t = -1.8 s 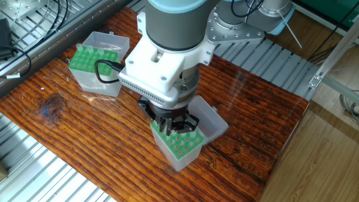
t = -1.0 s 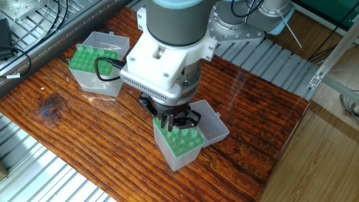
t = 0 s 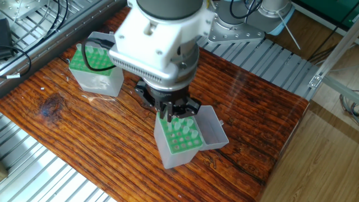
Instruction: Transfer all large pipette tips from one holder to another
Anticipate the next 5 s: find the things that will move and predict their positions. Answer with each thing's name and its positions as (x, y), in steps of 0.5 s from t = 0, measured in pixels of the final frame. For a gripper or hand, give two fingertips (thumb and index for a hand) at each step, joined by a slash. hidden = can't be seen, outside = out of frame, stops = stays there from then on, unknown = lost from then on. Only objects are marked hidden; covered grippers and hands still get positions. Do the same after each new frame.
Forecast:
clear tip box with green rack: (187, 135) (187, 135) (187, 135) (186, 138) (181, 142) stops
large clear pipette tip: (169, 130) (171, 126) (172, 123) (174, 120) (177, 114) (181, 107) (181, 101) (175, 92) (170, 84) (158, 78) (132, 72)
large clear pipette tip: (191, 140) (192, 140) (193, 141) (189, 144) (179, 151) stops
gripper: (172, 116)/(166, 113) (174, 111)/(167, 108) (173, 107)/(166, 105) (176, 103)/(169, 100) (178, 99)/(171, 97) (181, 95)/(174, 93) (186, 83)/(179, 81) (179, 66)/(172, 64) (174, 65)/(167, 63) (169, 68)/(163, 66) (139, 58)/(132, 57)

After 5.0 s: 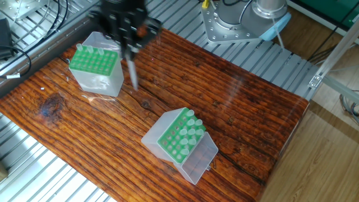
large clear pipette tip: (132, 72) (119, 65) (115, 65) (105, 57) (98, 46) (99, 42) (99, 38) (100, 36) (103, 38) stops
gripper: (135, 56)/(129, 55) (115, 47)/(109, 45) (112, 48)/(106, 46) (100, 38)/(95, 37) (94, 23)/(89, 22) (95, 19)/(89, 18) (96, 20)/(90, 19) (98, 23)/(93, 22) (100, 24)/(95, 23) stops

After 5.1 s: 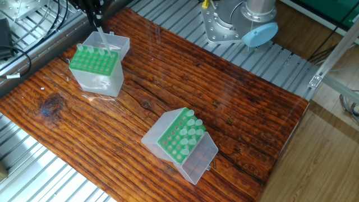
large clear pipette tip: (104, 39) (104, 36) (105, 36) (105, 37) (105, 39) (109, 48) (116, 65) stops
gripper: (101, 25)/(96, 24) (101, 22)/(95, 21) (101, 22)/(96, 21) (102, 24)/(96, 23) (102, 26)/(97, 25) (106, 29)/(95, 26) (107, 29)/(95, 26) (105, 32)/(94, 30) (107, 45)/(97, 42) (112, 45)/(102, 43) (107, 46)/(97, 43)

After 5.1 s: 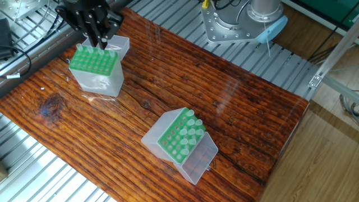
clear tip box with green rack: (180, 143) (180, 143) (180, 143) (183, 141) (186, 133) stops
large clear pipette tip: (177, 153) (177, 153) (177, 153) (181, 150) (186, 140) (187, 138) stops
human hand: outside outside (153, 151)/(136, 134) (164, 139)/(149, 126) (167, 135)/(158, 128) (154, 141)/(144, 135) outside outside outside outside outside
gripper: (106, 46)/(97, 43) (113, 48)/(103, 45) (136, 58)/(126, 57) (150, 72)/(141, 70) (155, 79)/(146, 78) (158, 76)/(149, 75) (153, 69)/(145, 68) (141, 70)/(134, 68) (133, 74)/(125, 72) (133, 77)/(128, 75) (135, 74)/(126, 73)

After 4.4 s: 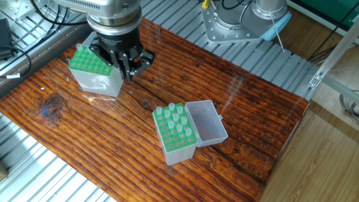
gripper: (133, 77)/(126, 75) (134, 74)/(126, 73) (144, 82)/(135, 82) (189, 114)/(180, 114) (211, 123)/(202, 122) (210, 124)/(200, 124) (201, 131)/(191, 131) (196, 133)/(184, 133) (196, 136)/(183, 137) (204, 134)/(191, 136) (202, 133)/(190, 137)

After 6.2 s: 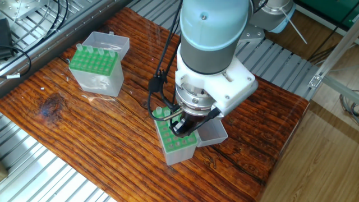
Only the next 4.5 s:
gripper: (202, 120)/(189, 131) (199, 125)/(187, 136) (198, 125)/(186, 137) (197, 125)/(186, 135) (195, 127)/(187, 135) (194, 129)/(187, 134) (193, 129)/(187, 133) (194, 126)/(188, 131) (195, 121)/(189, 126) (196, 115)/(189, 121)

